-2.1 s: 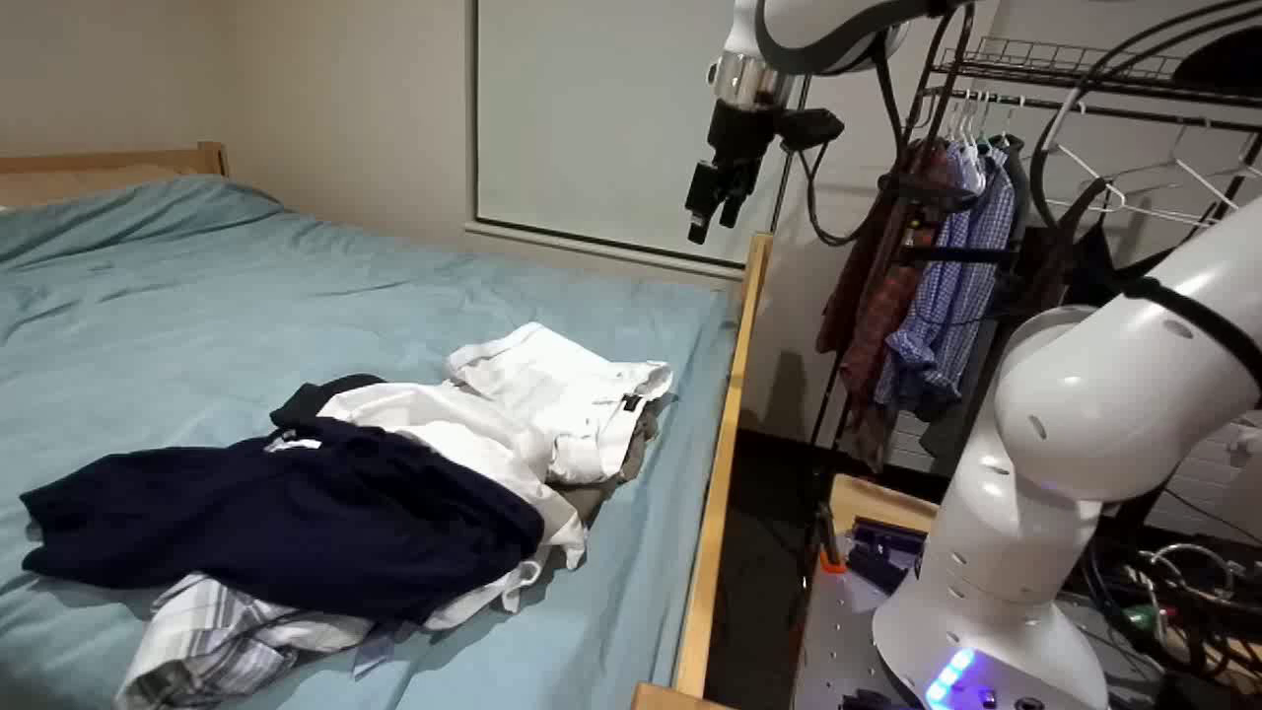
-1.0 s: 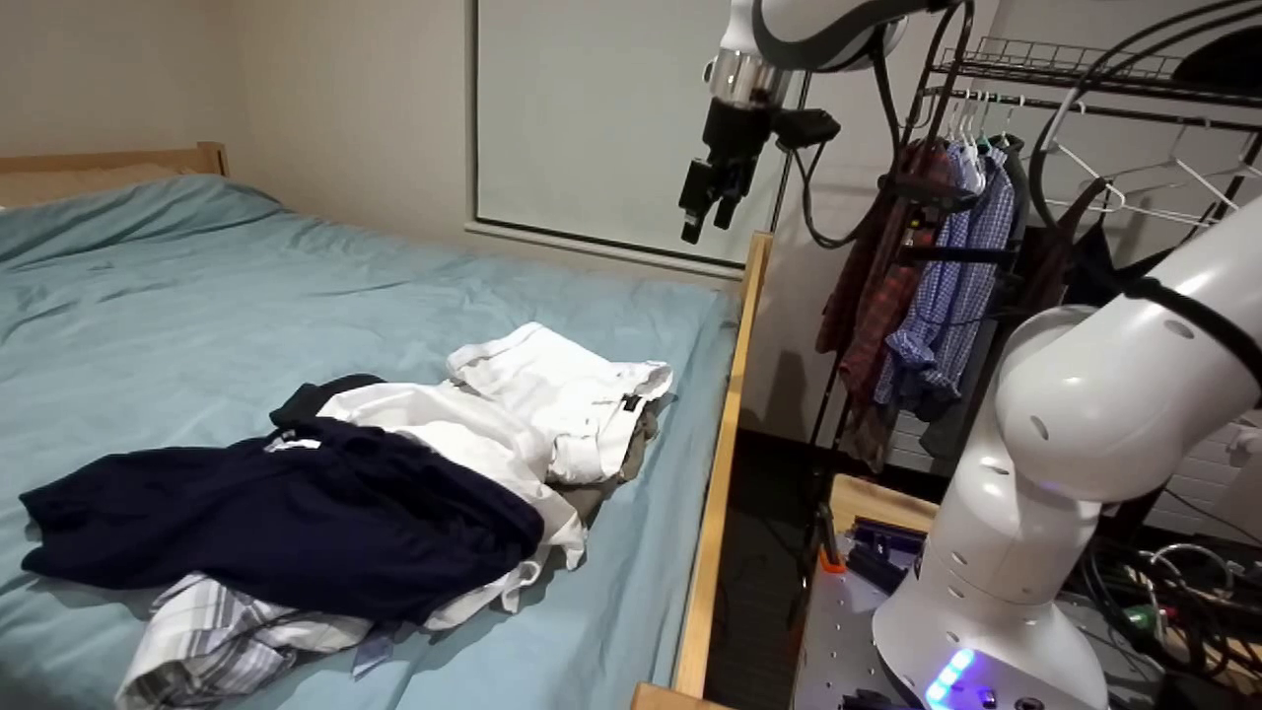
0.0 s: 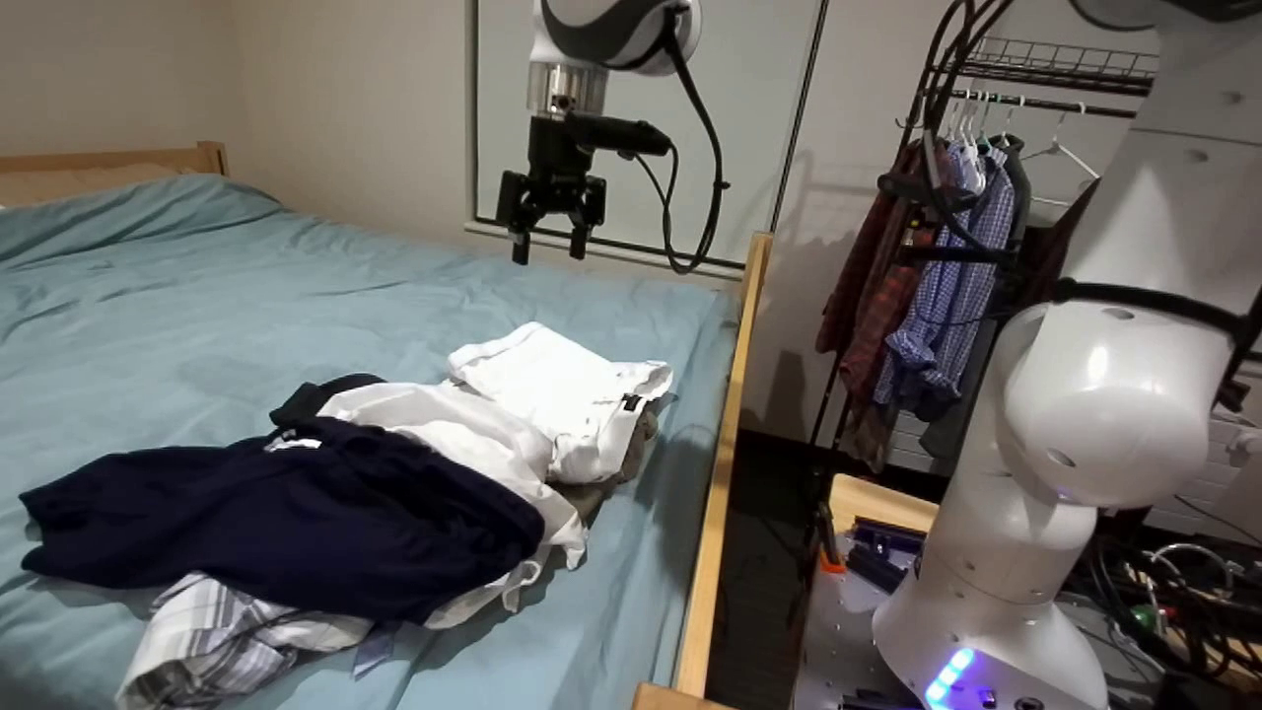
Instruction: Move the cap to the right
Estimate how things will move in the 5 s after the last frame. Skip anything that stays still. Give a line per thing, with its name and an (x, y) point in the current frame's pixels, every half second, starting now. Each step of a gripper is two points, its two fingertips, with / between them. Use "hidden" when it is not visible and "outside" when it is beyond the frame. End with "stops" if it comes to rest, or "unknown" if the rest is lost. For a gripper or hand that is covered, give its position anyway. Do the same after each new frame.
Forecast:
gripper: (576, 258)/(524, 263) (581, 262)/(523, 266) (515, 325)/(444, 324) (489, 331)/(416, 322) (412, 351)/(350, 331) (425, 365)/(388, 341) (442, 389)/(399, 373) (424, 385)/(391, 364) (416, 397)/(390, 373) (417, 402)/(395, 385) (408, 403)/(400, 396)

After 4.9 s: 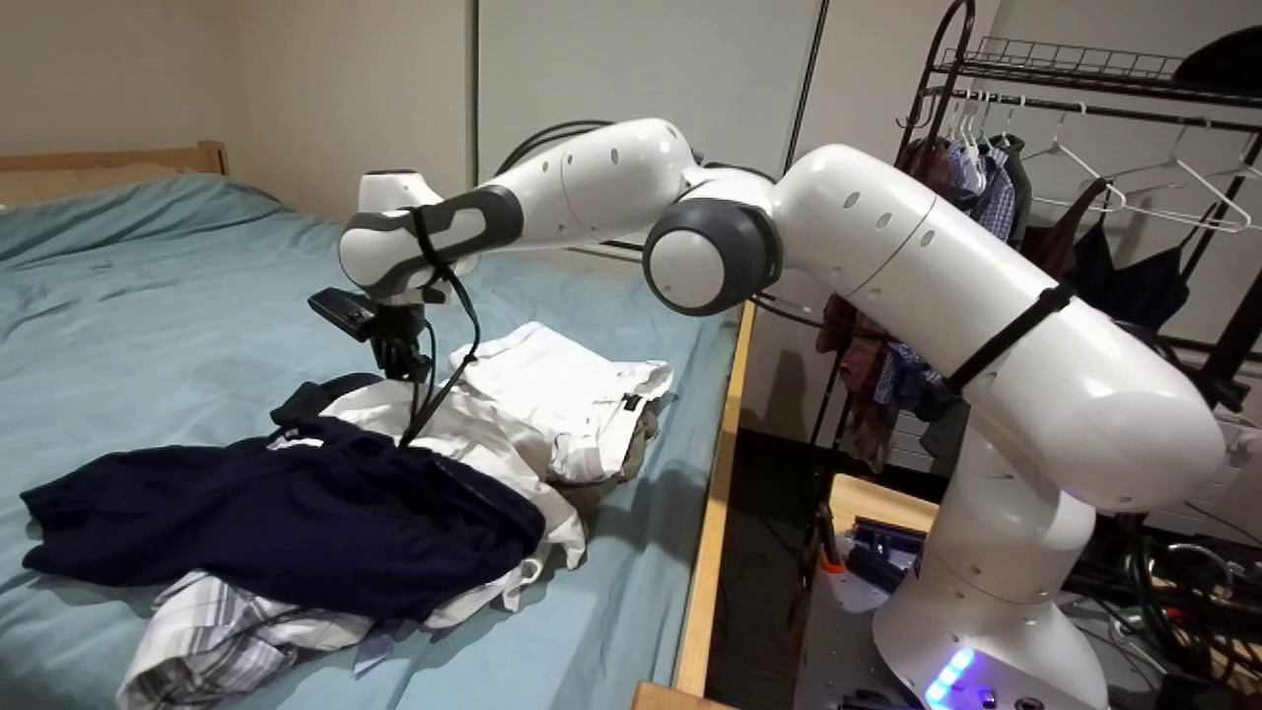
gripper: (409, 404)/(399, 396) (403, 396)/(401, 394) (414, 383)/(412, 382) (466, 342)/(464, 340) (461, 343)/(441, 335) (408, 365)/(375, 345) (417, 359)/(387, 336) (430, 368)/(399, 347) (440, 390)/(403, 377) (427, 407)/(391, 394) (412, 411)/(394, 405)

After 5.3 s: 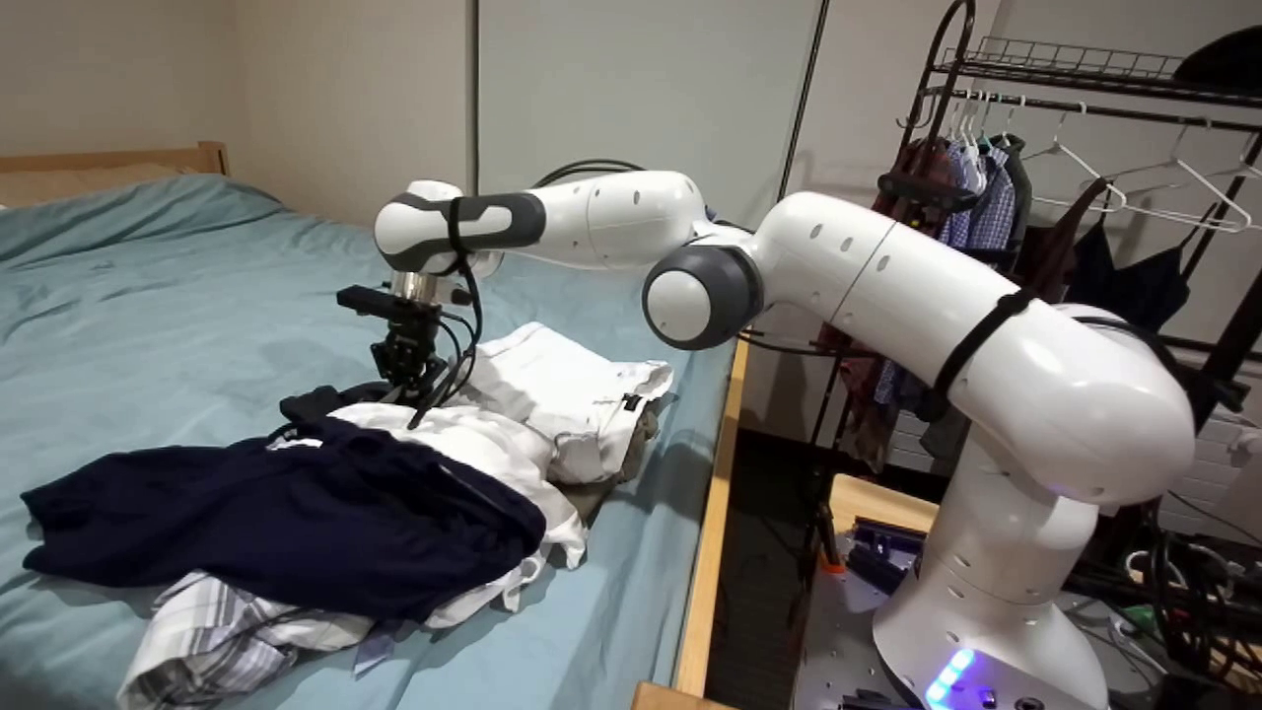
black baseball cap: (353, 406) (356, 381) (360, 355) (426, 340) (469, 352) (508, 374) (537, 376) (546, 367) (533, 364) (504, 379) (492, 391)
gripper: (405, 410)/(399, 407) (402, 402)/(398, 400) (394, 361)/(391, 360) (473, 315)/(470, 313) (509, 329)/(506, 328) (547, 360)/(543, 359) (605, 356)/(602, 356) (608, 345)/(604, 345) (583, 336)/(579, 337) (534, 370)/(530, 371) (527, 383)/(524, 384)

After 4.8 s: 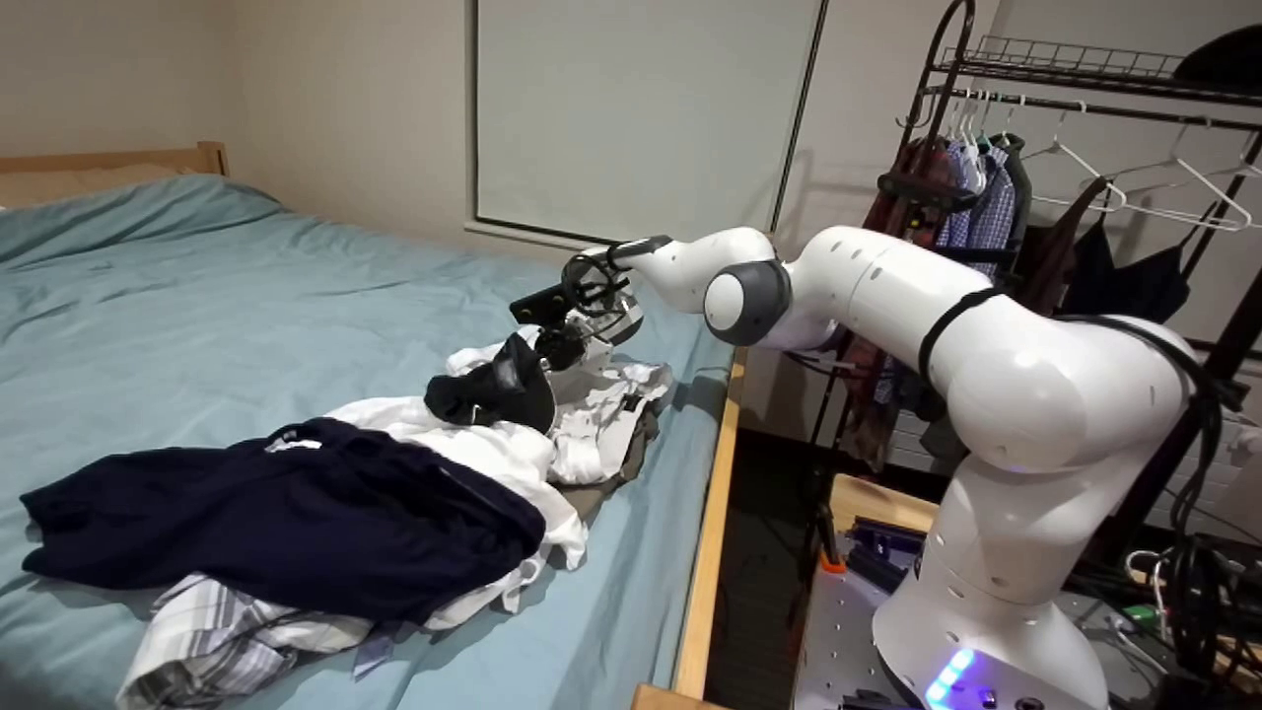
black baseball cap: (493, 391) (490, 389) (484, 387) (473, 386) stops
gripper: (533, 374)/(529, 376) (519, 372)/(515, 374) (513, 368)/(495, 378) (530, 390)/(499, 390) (558, 389)/(525, 375) (608, 356)/(568, 339) (653, 322)/(608, 303) (663, 346)/(616, 336) (733, 338)/(696, 343) (734, 334)/(699, 339) (677, 280)/(641, 285)

